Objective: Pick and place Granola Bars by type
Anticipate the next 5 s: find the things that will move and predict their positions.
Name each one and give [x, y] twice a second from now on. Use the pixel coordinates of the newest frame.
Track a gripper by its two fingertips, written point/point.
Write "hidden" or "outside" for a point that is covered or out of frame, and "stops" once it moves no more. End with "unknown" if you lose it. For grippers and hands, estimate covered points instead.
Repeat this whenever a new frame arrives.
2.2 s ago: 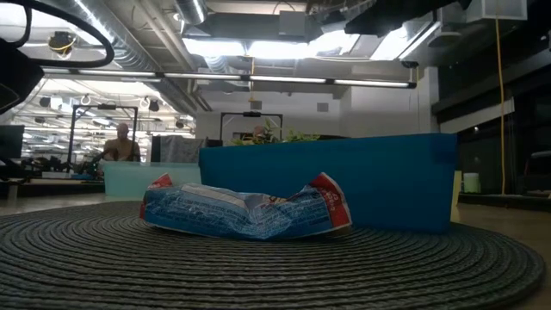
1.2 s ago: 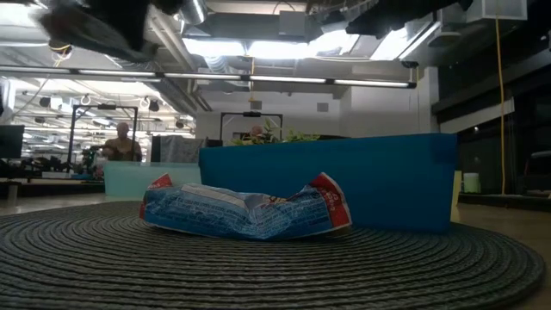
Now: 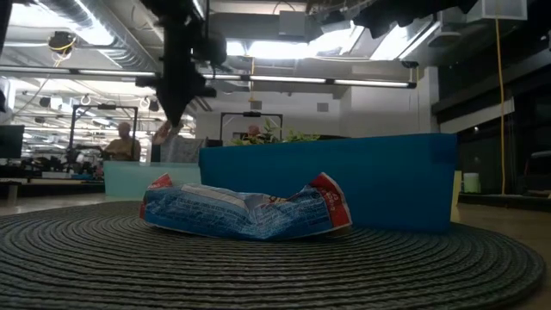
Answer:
robot's left gripper: [173, 126]/[173, 126] [160, 148]/[160, 148] [158, 171]/[158, 171] [155, 173]/[160, 175] [178, 128]/[186, 127] [169, 64]/[179, 58] [124, 21]/[133, 11] outside outside outside outside
robot's right gripper: [361, 7]/[354, 14] [353, 18]/[349, 22] [349, 20]/[346, 23] [349, 21]/[346, 24] [349, 21]/[346, 24] [349, 24]/[347, 27] [349, 24]/[347, 27] [354, 33]/[351, 36] [357, 21]/[354, 29] outside outside

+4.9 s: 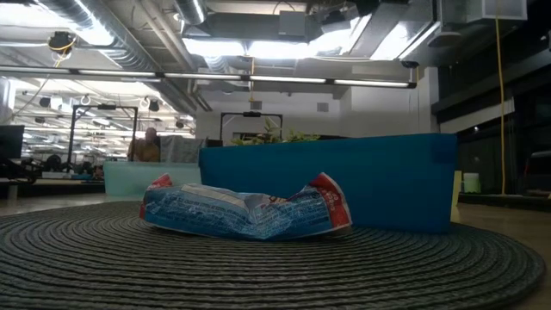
grey-brown granola bar: hidden hidden hidden hidden hidden hidden hidden [119, 12] [215, 14] [283, 40] [295, 100]
robot's left gripper: outside outside outside outside outside outside outside outside outside [302, 18]/[303, 17] [310, 105]/[311, 104]

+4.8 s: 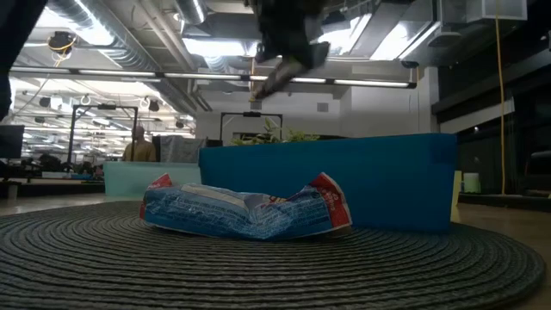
grey-brown granola bar: [289, 71] [301, 130] hidden hidden hidden hidden hidden hidden hidden hidden hidden
robot's left gripper: [306, 67]/[307, 65] [310, 146]/[311, 145] [307, 192]/[308, 191] [305, 196]/[308, 194] [304, 186]/[311, 181] [310, 91]/[314, 82] [263, 10]/outside [204, 26]/[187, 8] [220, 59]/[210, 35] [202, 131]/[192, 104] [204, 225]/[195, 220]

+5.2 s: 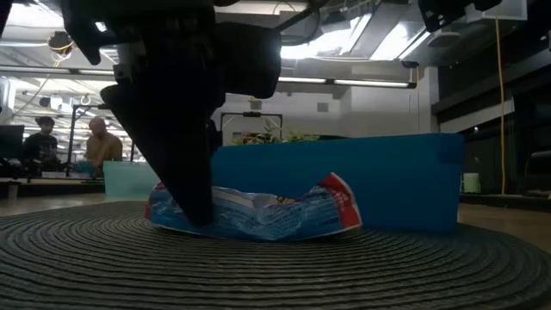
blue and red granola bar: [254, 213] [248, 180] hidden hidden hidden [195, 91] [186, 123] [170, 157] [165, 181] [165, 185] [165, 187]
robot's left gripper: [206, 224]/[200, 218] [198, 186]/[198, 182] outside outside [191, 50]/[192, 51] [186, 92]/[187, 93] [180, 120]/[181, 120] [166, 153]/[167, 154] [159, 177]/[160, 177] [164, 177]/[167, 178] [181, 148]/[187, 150]
robot's right gripper: outside outside outside outside outside/[417, 2] outside/[410, 2] outside/[406, 8] [407, 3]/[401, 13] [403, 9]/[399, 18] stops

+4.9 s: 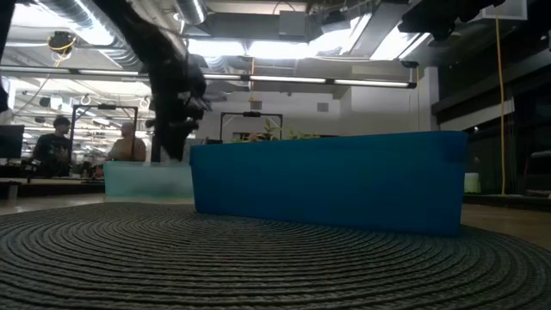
pale silver granola bar: hidden hidden hidden hidden hidden hidden hidden hidden hidden [442, 42] [410, 73]
robot's left gripper: [173, 160]/[179, 162] [205, 94]/[211, 93] [207, 66]/[214, 63] [210, 63]/[217, 61] [212, 63]/[217, 61] [212, 63]/[218, 61] [213, 63]/[218, 60] [213, 63]/[218, 60] [213, 63]/[218, 60] [214, 62]/[219, 59] [217, 60]/[223, 56]
robot's right gripper: [404, 12]/[400, 21] outside outside outside outside outside outside outside outside [481, 36]/[482, 36] [438, 60]/[439, 60]

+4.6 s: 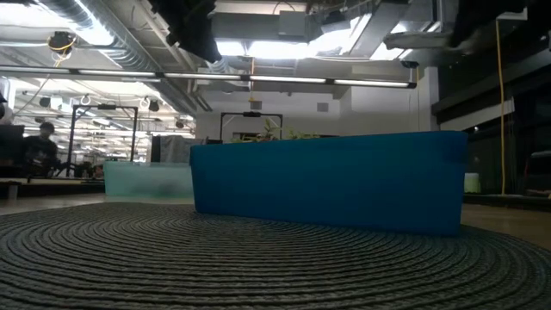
pale silver granola bar: [430, 40] [405, 81] [386, 114] hidden hidden hidden hidden hidden hidden hidden hidden
robot's left gripper: [215, 61]/[220, 59] [217, 59]/[223, 56] [215, 60]/[222, 56] [213, 60]/[220, 57] [213, 61]/[220, 57] [212, 61]/[220, 57] [222, 50]/[229, 43] outside outside [132, 5]/[132, 5] [136, 66]/[136, 66]
robot's right gripper: [461, 38]/[462, 38] [435, 70]/[436, 70] [404, 120]/[405, 120] [392, 158]/[393, 158] [387, 173]/[388, 173] [387, 173]/[391, 172] [372, 143]/[379, 143] [375, 52]/[376, 54] [372, 22]/[372, 22] [372, 19]/[372, 19] [373, 12]/[373, 13]

